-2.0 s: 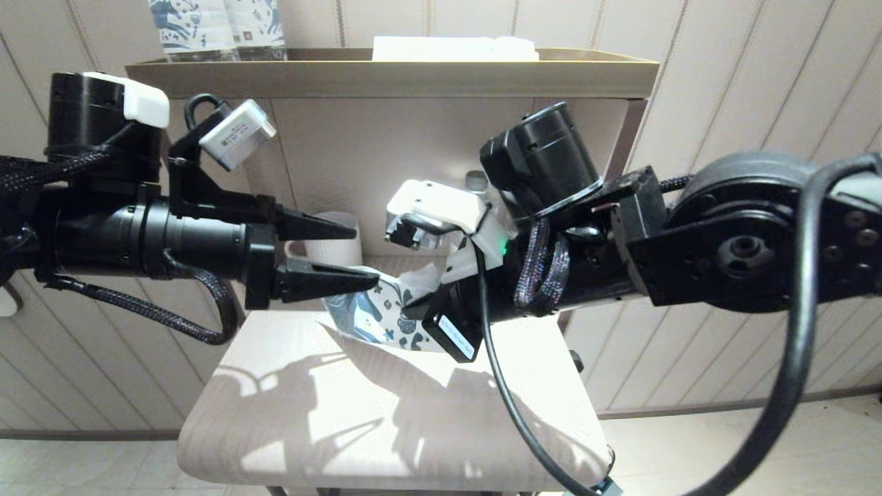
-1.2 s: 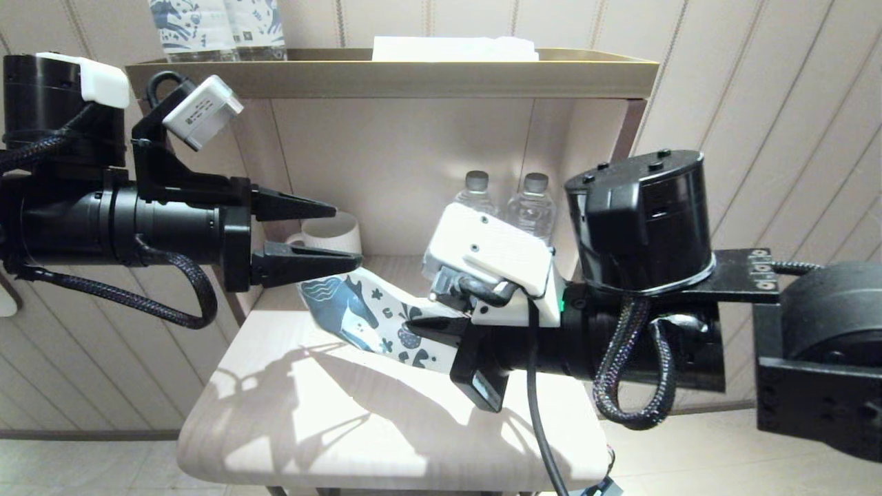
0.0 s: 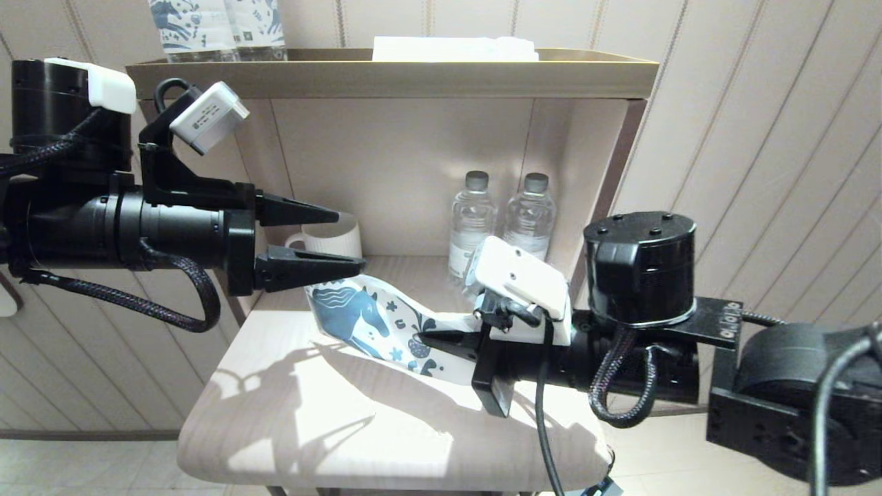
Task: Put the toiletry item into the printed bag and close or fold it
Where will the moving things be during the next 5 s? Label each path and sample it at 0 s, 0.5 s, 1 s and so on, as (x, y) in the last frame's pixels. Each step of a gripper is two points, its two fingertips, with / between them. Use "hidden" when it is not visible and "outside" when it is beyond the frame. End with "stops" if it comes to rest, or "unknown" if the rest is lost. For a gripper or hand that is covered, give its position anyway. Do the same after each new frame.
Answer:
blue and white printed bag: (395, 331) (401, 343) (406, 344) (410, 333) (409, 321) (407, 308) (398, 301) (395, 297) (388, 294) (372, 305) (360, 314)
robot's left gripper: (338, 216)/(365, 264) (343, 223)/(370, 269) (347, 228)/(375, 275) (361, 239)/(388, 287) (358, 237)/(385, 286) (353, 224)/(380, 275) (353, 216)/(377, 268) (354, 218)/(375, 273) (357, 229)/(375, 295) (358, 233)/(375, 316) (359, 231)/(379, 310)
robot's right gripper: (422, 335)/(423, 332) (426, 355)/(427, 352) (427, 360)/(429, 357) (425, 339)/(426, 336) (440, 293)/(440, 290) (447, 300)/(448, 298) (429, 300)/(429, 297) (428, 288)/(428, 285) (421, 288)/(422, 285) (396, 301)/(396, 298) (386, 310)/(386, 307)

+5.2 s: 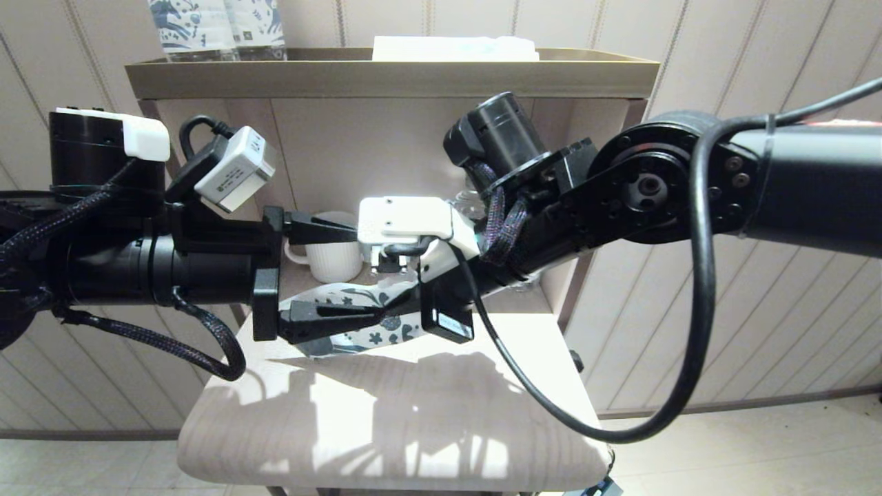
blue and white printed bag: (357, 316) (350, 313) (350, 313) (354, 309) (357, 311) (376, 309) (381, 305) (359, 295) (341, 285) (344, 285) (353, 295)
robot's left gripper: (366, 235)/(386, 312) (378, 239)/(400, 317) (378, 244)/(400, 322) (385, 264)/(393, 291) (395, 284)/(396, 287) (391, 279)/(392, 283) (387, 276)/(388, 280) (378, 264)/(379, 268) (372, 257)/(373, 261) (374, 260)/(375, 264) (379, 267)/(380, 270)
robot's right gripper: (384, 310)/(385, 306) (379, 309)/(379, 306) (380, 307)/(380, 304) (380, 304)/(381, 301) (379, 300)/(379, 297) (393, 298)/(394, 294) (399, 293)/(399, 289) (387, 293)/(388, 289) (367, 275)/(368, 272) (379, 277)/(379, 274) (392, 283)/(393, 280)

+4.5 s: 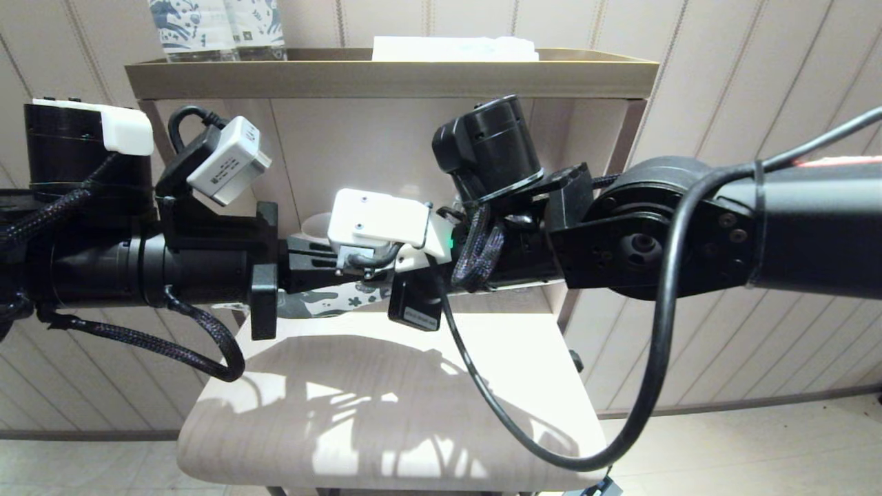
blue and white printed bag: (345, 285) (354, 296) (371, 288) (372, 288) (387, 259) (398, 282) (397, 298) (402, 328) (409, 332) stops
robot's left gripper: (375, 261)/(376, 265) (379, 267)/(380, 270) (379, 268)/(380, 269) (383, 266)/(383, 268) (377, 249)/(377, 250) (377, 253)/(377, 254) (377, 255)/(378, 256) (378, 255)/(379, 257) (375, 248)/(376, 249) (374, 234)/(375, 235) (378, 238)/(378, 239)
robot's right gripper: (380, 277)/(380, 274) (393, 284)/(394, 281) (398, 284)/(398, 282) (400, 282)/(401, 279) (413, 254)/(414, 252) (418, 290)/(419, 288) (420, 300)/(422, 298) (412, 314)/(433, 282) (427, 308)/(466, 272) (445, 314)/(508, 321) (433, 343)/(494, 395)

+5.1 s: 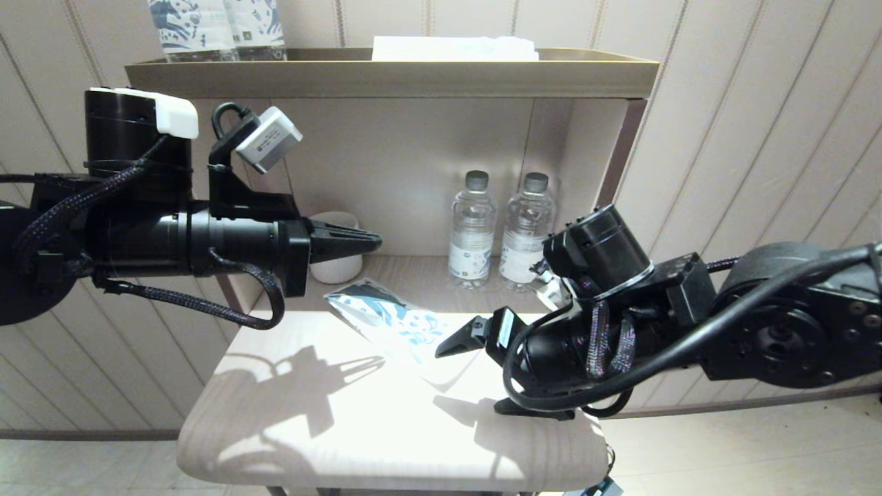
robot's left gripper: (380, 240)/(381, 241) (389, 251)/(390, 252) (392, 253)/(392, 253) (392, 256)/(393, 257) (394, 259)/(395, 260) (394, 260)/(394, 261) (393, 270)/(393, 272) stops
robot's right gripper: (437, 355)/(500, 407) (419, 339)/(476, 389) (408, 336)/(461, 382) (408, 335)/(459, 379) (408, 339)/(459, 381) (409, 338)/(459, 380) (410, 337)/(460, 380) (411, 341)/(463, 379) (411, 338)/(463, 376) (426, 343)/(451, 362) (440, 352)/(442, 353)

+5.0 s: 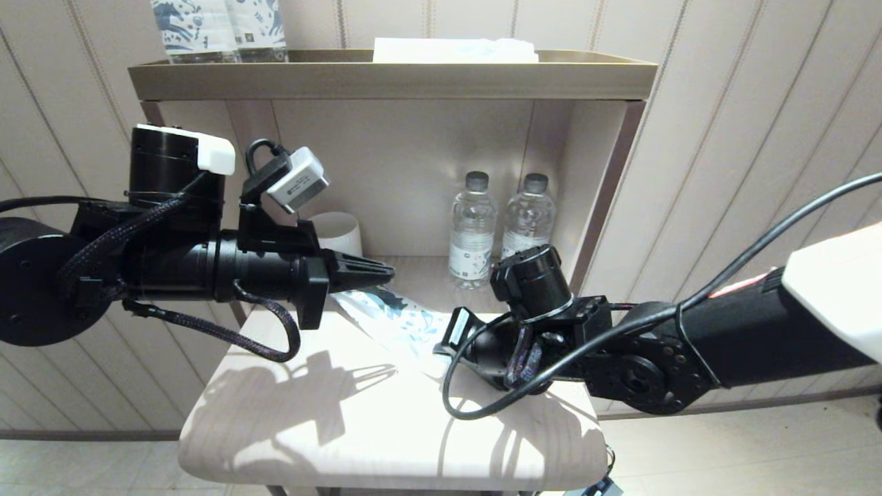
blue and white printed bag: (412, 332) (450, 313) (486, 290) (498, 343) stops
robot's left gripper: (393, 272)/(394, 273) (390, 258)/(390, 259) (363, 225)/(363, 226) (346, 210)/(347, 211) (349, 213)/(349, 214) (343, 226)/(343, 226) (240, 274)/(241, 274) (17, 445)/(19, 446) outside outside outside
robot's right gripper: (440, 352)/(442, 353) (470, 325)/(472, 324) (520, 302)/(528, 292) (517, 311)/(543, 271) (538, 289)/(588, 279) (553, 334)/(614, 353) (627, 371)/(698, 363) outside outside outside outside

